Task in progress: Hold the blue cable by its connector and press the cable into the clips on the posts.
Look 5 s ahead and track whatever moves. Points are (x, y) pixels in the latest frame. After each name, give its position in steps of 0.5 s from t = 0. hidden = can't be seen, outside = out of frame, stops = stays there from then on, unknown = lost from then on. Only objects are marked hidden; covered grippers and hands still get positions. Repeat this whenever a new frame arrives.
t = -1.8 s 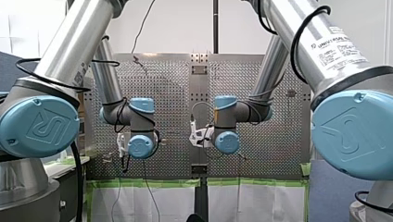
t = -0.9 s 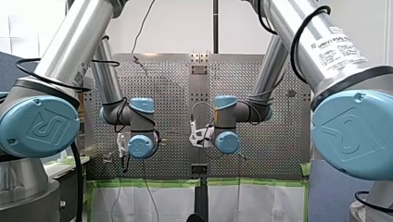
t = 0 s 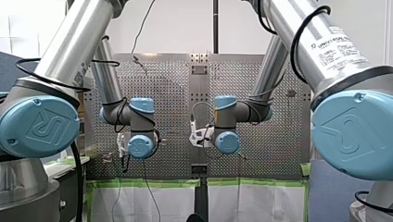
blue cable: (154, 158) (154, 158) (154, 158) (154, 158) (153, 158) (152, 160) (149, 163) (146, 165) (145, 165) (145, 161) (141, 154)
robot's left gripper: (155, 135) (155, 135) (155, 135) (155, 135) (155, 135) (152, 141) (151, 147) (146, 157) (146, 159) (145, 147) (140, 137)
robot's right gripper: (209, 132) (209, 132) (209, 132) (209, 132) (209, 132) (207, 135) (204, 141) (204, 141) (204, 141) (205, 132) (205, 117)

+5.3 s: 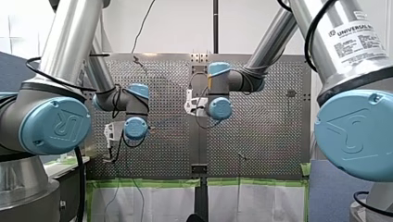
blue cable: (139, 149) (140, 141) (142, 135) (143, 128) (142, 122) (141, 118) (138, 117) (133, 117) (128, 118) (123, 120) (119, 120)
robot's left gripper: (139, 129) (139, 115) (138, 103) (138, 82) (134, 62) (132, 58) (131, 56) (124, 50) (119, 57) (115, 60) (115, 59)
robot's right gripper: (204, 107) (204, 102) (202, 96) (193, 87) (188, 81) (182, 72) (177, 68) (173, 67) (173, 60) (172, 67) (172, 67)

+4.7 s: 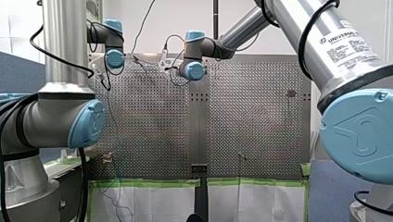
robot's left gripper: (116, 59) (115, 59) (118, 65) (118, 62) (119, 63) (120, 61) (120, 61) (120, 61) (121, 65) (118, 65) (126, 66)
robot's right gripper: (172, 67) (172, 67) (177, 67) (182, 67) stops

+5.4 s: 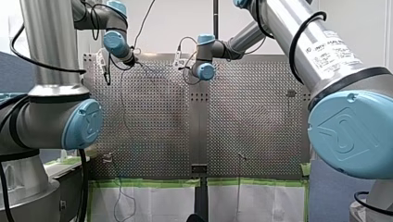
blue cable: (131, 120) (149, 130) (163, 139) (167, 143) (172, 144) (174, 144) (174, 144) (175, 144) (171, 144) (172, 144) (174, 145)
robot's left gripper: (131, 60) (135, 64) (135, 60) (133, 56) (132, 60) (131, 60) (130, 58) (129, 56) (130, 56) (137, 59) (145, 77)
robot's right gripper: (185, 66) (188, 66) (188, 67) (186, 67) (186, 67) (186, 67) (185, 68) (185, 68) (185, 68) (185, 71) (187, 77)

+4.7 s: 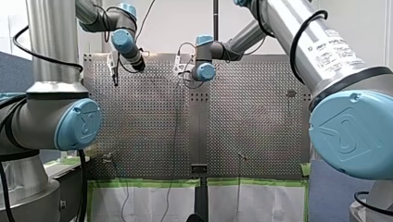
robot's left gripper: (141, 67) (148, 78) (155, 80) (163, 90) (166, 89) (167, 86) (168, 92) (171, 89) (174, 86) (177, 90) (177, 92)

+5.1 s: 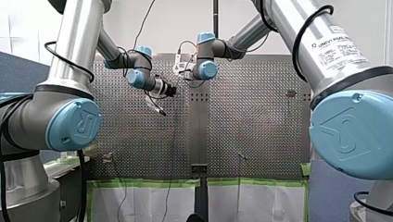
blue cable: (172, 145) (167, 142) (161, 140) (152, 136) (142, 131) (136, 128) (134, 125) (133, 123) (130, 122) stops
robot's left gripper: (176, 92) (173, 93) (166, 84) (158, 86) (149, 75) (140, 67) (136, 66) (129, 64) (125, 60) stops
robot's right gripper: (185, 74) (185, 75) (185, 75) (185, 75) (183, 78) (182, 77) (180, 67) (175, 65) (171, 63) (172, 60) (173, 63)

